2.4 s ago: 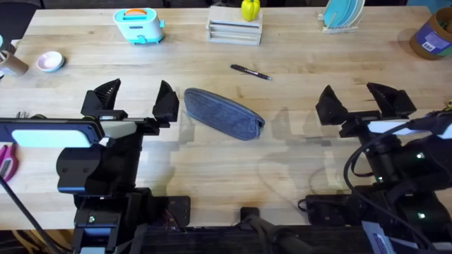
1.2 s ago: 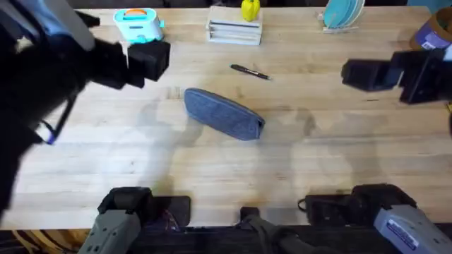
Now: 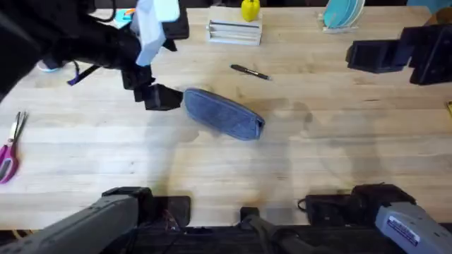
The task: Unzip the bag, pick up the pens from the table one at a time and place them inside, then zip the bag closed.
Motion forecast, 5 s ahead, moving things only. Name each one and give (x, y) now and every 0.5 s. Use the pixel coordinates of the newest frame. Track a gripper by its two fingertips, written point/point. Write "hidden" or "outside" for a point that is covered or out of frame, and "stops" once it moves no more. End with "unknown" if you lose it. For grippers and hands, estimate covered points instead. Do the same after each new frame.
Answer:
robot's left gripper: (179, 51)/(186, 91) (198, 73)/(198, 106) (202, 83)/(200, 112) (202, 82)/(200, 111) (199, 97)/(199, 97) stops
robot's right gripper: (352, 52)/(397, 49) (352, 51)/(397, 49) (352, 52)/(397, 49) (352, 51)/(397, 49) (345, 52)/(387, 50) (277, 93)/(307, 86) (262, 114)/(297, 109) (251, 126)/(287, 127) (242, 131)/(278, 137) (232, 130)/(258, 134) (238, 123)/(257, 126)

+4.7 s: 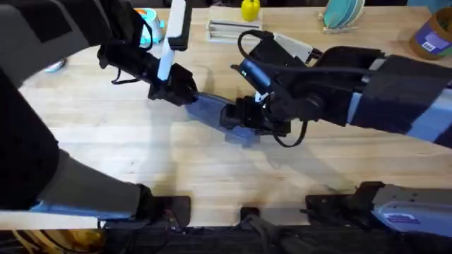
robot's left gripper: (199, 97)/(199, 97) (199, 96)/(199, 96) (199, 96)/(199, 96) (199, 95)/(199, 95) (198, 95)/(198, 95) (198, 94)/(198, 95) (198, 95)/(198, 95) (198, 92)/(198, 97) (193, 78)/(193, 108) (165, 67)/(169, 107) (167, 70)/(171, 109)
robot's right gripper: (232, 125)/(257, 130) (250, 124)/(252, 124) (250, 112)/(250, 112) (247, 96)/(247, 96) (217, 84)/(217, 84) (191, 83)/(191, 83) (184, 79)/(214, 77) (222, 63)/(253, 60) (231, 56)/(261, 42) (243, 69)/(243, 69) (223, 100)/(223, 100)

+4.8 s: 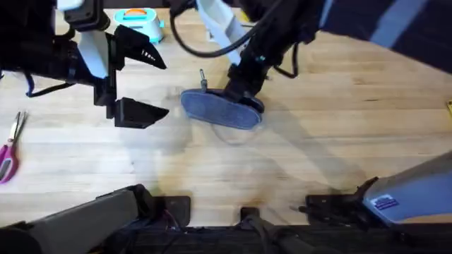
robot's right gripper: (228, 95)/(228, 95) (220, 96)/(220, 96) (223, 93)/(223, 93) (227, 93)/(227, 93) (217, 112)/(217, 112) (209, 131)/(220, 104) (209, 130)/(220, 103) (224, 70)/(244, 36) (244, 65)/(265, 35) (242, 67)/(262, 45) (238, 75)/(256, 57)

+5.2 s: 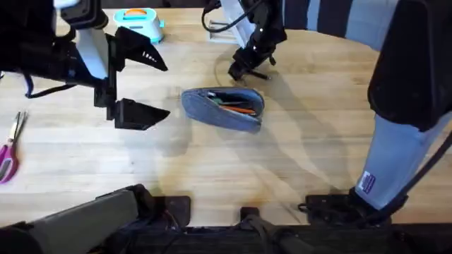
black pen: (251, 72) (255, 69) (258, 66) (271, 43) (275, 40) (255, 85) (242, 105) (238, 108) (236, 108) (234, 107) (234, 105)
robot's right gripper: (240, 75)/(252, 65) (251, 71)/(252, 71) (258, 65)/(258, 65) (267, 37)/(268, 37) (270, 38)/(271, 37) (248, 84)/(248, 84) (242, 107)/(242, 107) (228, 104)/(228, 104) (221, 108)/(220, 99) (224, 120)/(218, 88) (223, 105)/(225, 66)

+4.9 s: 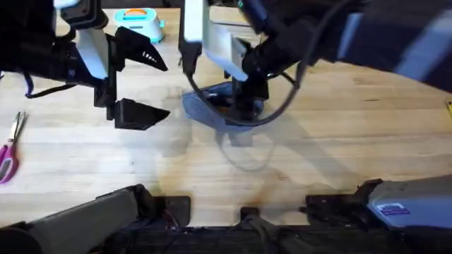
robot's left gripper: (167, 69)/(171, 109) (167, 69)/(171, 109) (167, 70)/(170, 109) (167, 70)/(170, 109) (165, 71)/(169, 111) (159, 66)/(164, 102) (166, 74)/(169, 102) (163, 75)/(167, 102) stops
robot's right gripper: (223, 114)/(223, 78) (224, 92)/(242, 55) (258, 70)/(293, 50) (254, 76)/(288, 65) (222, 83)/(250, 94) (199, 86)/(227, 96) (191, 84)/(218, 95) (176, 76)/(202, 90) (171, 76)/(197, 89) (168, 75)/(197, 83) (174, 88)/(213, 83)

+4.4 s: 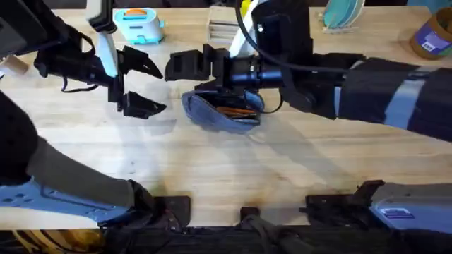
robot's right gripper: (168, 73)/(196, 84) (177, 90)/(215, 86) (162, 102)/(205, 97) (154, 103)/(194, 111) (162, 93)/(194, 102) (181, 92)/(190, 95) (185, 95)/(194, 98) (186, 91)/(194, 94) (192, 92)/(194, 93) (190, 94)/(190, 94) (191, 75)/(191, 75)

